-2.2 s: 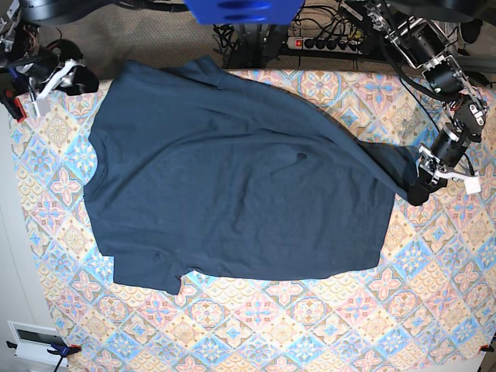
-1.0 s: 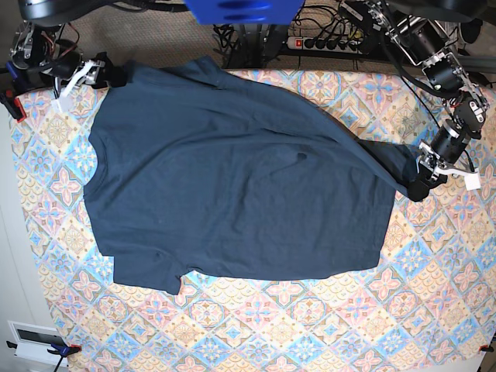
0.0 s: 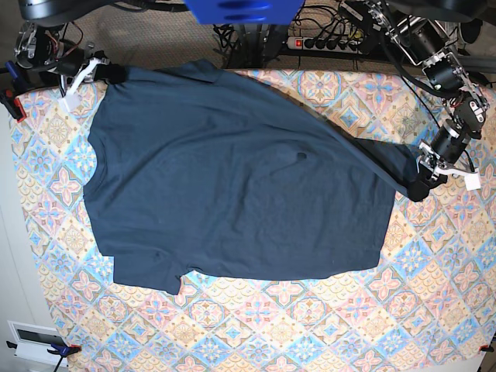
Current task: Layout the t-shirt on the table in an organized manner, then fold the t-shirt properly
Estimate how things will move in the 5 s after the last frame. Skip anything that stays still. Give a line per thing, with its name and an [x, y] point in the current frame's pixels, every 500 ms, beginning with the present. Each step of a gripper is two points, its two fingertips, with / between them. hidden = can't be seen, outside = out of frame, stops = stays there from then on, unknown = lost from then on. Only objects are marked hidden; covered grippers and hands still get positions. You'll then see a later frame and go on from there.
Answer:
dark blue t-shirt: [229, 184] [229, 186] [230, 193] [231, 199] [231, 200] [231, 200] [231, 200] [231, 201] [231, 202] stops
robot's left gripper: [412, 199]/[412, 199] [416, 199]/[416, 199] [426, 201]/[426, 202] [415, 221]/[415, 221] [412, 214]/[411, 214] [401, 192]/[401, 192] [409, 186]/[404, 194] [413, 173]/[406, 181] [415, 159]/[407, 166] stops
robot's right gripper: [126, 69]/[124, 69] [121, 88]/[120, 88] [117, 119]/[116, 119] [112, 149]/[111, 149] [111, 157]/[110, 157] [107, 160]/[105, 159] [108, 145]/[94, 147] [147, 116]/[132, 130] [171, 103]/[162, 119] [170, 99]/[161, 114] [140, 118]/[138, 120]

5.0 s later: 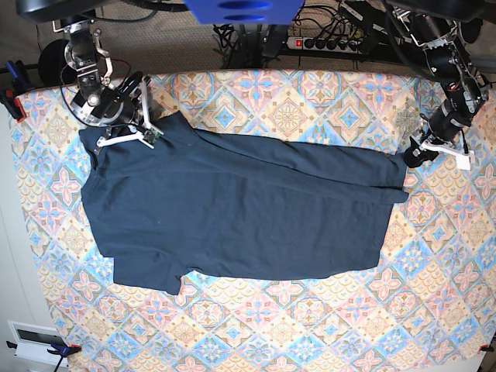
robot's left gripper: [415, 158]/[406, 165] [415, 158]/[406, 165] [414, 157]/[406, 164] [419, 175]/[409, 181] [406, 230]/[396, 237] [401, 220]/[389, 225] [419, 157]/[411, 166] [390, 164]/[384, 174] [391, 180]/[390, 181] [403, 176]/[402, 177] [403, 170]/[402, 170]
robot's right gripper: [140, 118]/[138, 120] [150, 127]/[149, 129] [161, 190]/[159, 192] [162, 196]/[148, 208] [137, 208]/[121, 218] [138, 198]/[123, 209] [122, 165]/[105, 172] [123, 163]/[107, 171] [94, 137]/[78, 141] [94, 114]/[79, 111] [102, 118]/[89, 114]

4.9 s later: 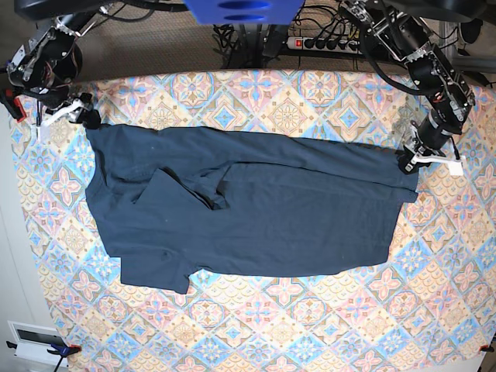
dark blue t-shirt: [241, 202] [242, 202] [248, 190] [255, 172] [255, 159] [255, 156] [255, 156] [255, 156] [253, 155] stops
robot's left gripper: [403, 171]/[402, 172] [403, 168]/[402, 169] [412, 154]/[411, 155] [425, 125]/[425, 125] [423, 106]/[423, 107] [450, 117]/[437, 128] [455, 178]/[443, 192] [417, 197]/[402, 208] [389, 208]/[388, 209] [407, 200]/[407, 201] [408, 196]/[407, 196]
robot's right gripper: [101, 119]/[88, 115] [106, 128]/[93, 123] [105, 130]/[103, 129] [98, 104]/[95, 103] [98, 92]/[95, 91] [93, 106]/[78, 105] [84, 118]/[67, 120] [86, 130]/[69, 132] [87, 142]/[71, 144] [115, 188]/[98, 198] [146, 215]/[131, 224]

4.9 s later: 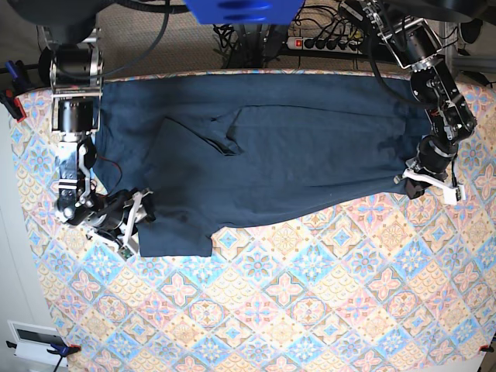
dark blue t-shirt: [251, 152] [251, 152] [251, 152] [249, 150] [246, 142] [243, 131] [241, 124] stops
robot's left gripper: [408, 196]/[407, 196] [408, 196]/[407, 196] [408, 196]/[407, 196] [406, 200]/[406, 200] [426, 183]/[426, 183] [424, 162]/[423, 162] [419, 136]/[413, 139] [454, 122]/[443, 130] [444, 129]/[434, 137] stops
robot's right gripper: [149, 209]/[134, 219] [141, 217]/[126, 222] [137, 210]/[122, 215] [121, 225]/[120, 225] [92, 193]/[90, 194] [90, 145]/[88, 146] [89, 123]/[83, 125] [84, 134]/[74, 139] [92, 158]/[82, 164] [116, 179]/[102, 188] [132, 168]/[116, 176]

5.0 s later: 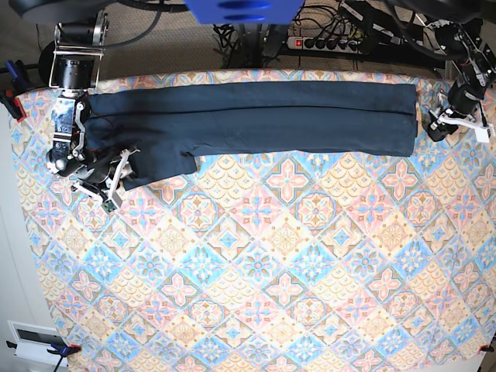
robot's right gripper: [133, 167]/[117, 175] [133, 170]/[132, 170] [122, 147]/[121, 148] [118, 99]/[112, 103] [107, 134]/[91, 142] [133, 98]/[129, 102] [135, 115]/[130, 121] [123, 149]/[117, 155] [136, 98]/[131, 103] [128, 85]/[124, 90] [104, 95]/[99, 101]

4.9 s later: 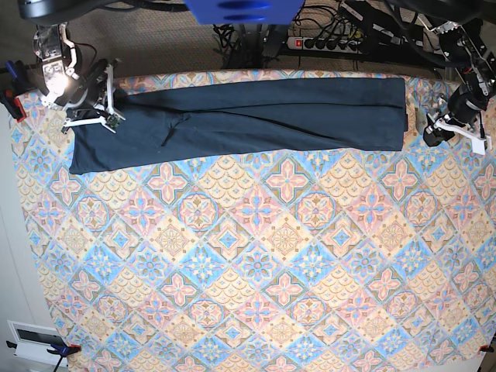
dark blue t-shirt: [238, 120] [238, 120] [238, 120] [238, 120] [238, 120] [237, 120] [236, 119] [302, 130] [294, 131] [284, 130] [281, 131]
robot's left gripper: [438, 136]/[426, 142] [429, 124]/[414, 129] [420, 128]/[403, 133] [408, 122]/[391, 125] [413, 122]/[397, 128] [402, 127]/[384, 132] [381, 127]/[378, 127] [457, 150]/[455, 151] [409, 143]/[407, 143] [375, 147]/[372, 148] [360, 151]/[358, 152]
robot's right gripper: [106, 96]/[101, 102] [107, 103]/[102, 109] [111, 109]/[106, 115] [111, 112]/[106, 117] [110, 117]/[105, 123] [110, 116]/[105, 122] [110, 117]/[105, 122] [106, 133]/[101, 137] [98, 137]/[92, 142] stops

